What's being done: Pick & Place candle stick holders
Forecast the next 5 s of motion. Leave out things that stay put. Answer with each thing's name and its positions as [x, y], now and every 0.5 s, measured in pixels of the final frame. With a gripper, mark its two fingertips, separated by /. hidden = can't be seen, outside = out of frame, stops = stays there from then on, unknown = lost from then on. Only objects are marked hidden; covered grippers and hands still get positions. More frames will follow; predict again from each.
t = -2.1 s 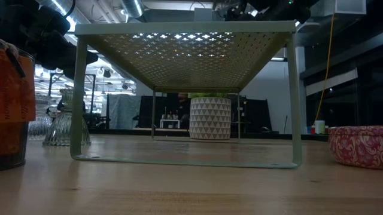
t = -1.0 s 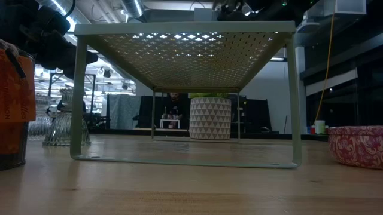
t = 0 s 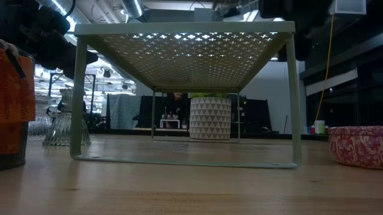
robot's right gripper: [286, 39]/[281, 57] [348, 15]/[330, 44] [357, 5]/[335, 38] outside/[336, 6] outside/[320, 30] outside/[346, 83] outside/[329, 111] outside/[329, 122] outside/[330, 132] outside/[327, 143] [379, 149]/[334, 144]

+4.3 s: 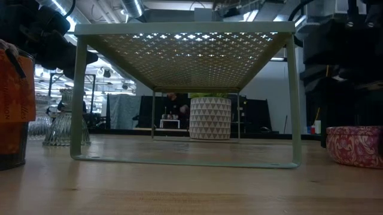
red and pink patterned round tin: [361, 147] [360, 144] [356, 126] [336, 89] [300, 62] [267, 51] [246, 51] [239, 55] [233, 60] [231, 63] [231, 63]
robot's right gripper: outside/[326, 143] outside/[333, 145] [374, 127]/[332, 129] [347, 80]/[318, 95] [297, 54]/[286, 70] [260, 37]/[256, 55] [238, 43]/[232, 53] [227, 56]/[221, 64] [225, 67]/[218, 75] [225, 67]/[218, 75] [237, 62]/[231, 72]

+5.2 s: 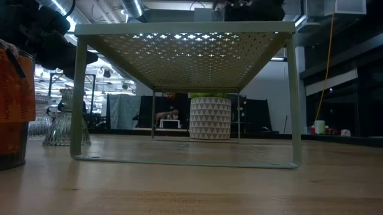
robot's right gripper: [245, 59]/[240, 70] [268, 40]/[261, 58] [286, 23]/[280, 47] outside/[317, 27] outside outside outside outside outside outside outside

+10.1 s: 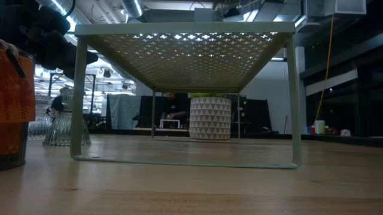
shiny silver candle holder: hidden hidden hidden hidden hidden [381, 62] [333, 33] [294, 17] [258, 5] [240, 14] [236, 20]
robot's right gripper: outside outside outside outside outside [381, 57]/outside [320, 27]/[337, 42] outside/[287, 21] outside/[256, 10] outside/[233, 22] [230, 19]/[229, 40]

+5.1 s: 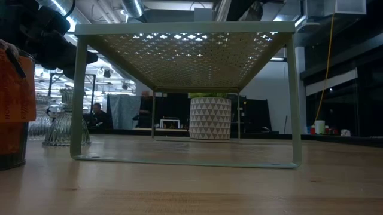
shiny silver candle holder: [236, 21] [236, 23] [234, 26] [233, 27] [231, 29] stops
robot's right gripper: [231, 20]/[229, 41] [234, 18]/[229, 42] [233, 17]/[228, 42] [232, 18]/[226, 42] [232, 22]/[228, 42] [242, 21]/[238, 42] [269, 5]/[261, 31] [290, 2]/[290, 33] [300, 9]/[302, 45] [298, 24]/[284, 53] outside/[322, 51]

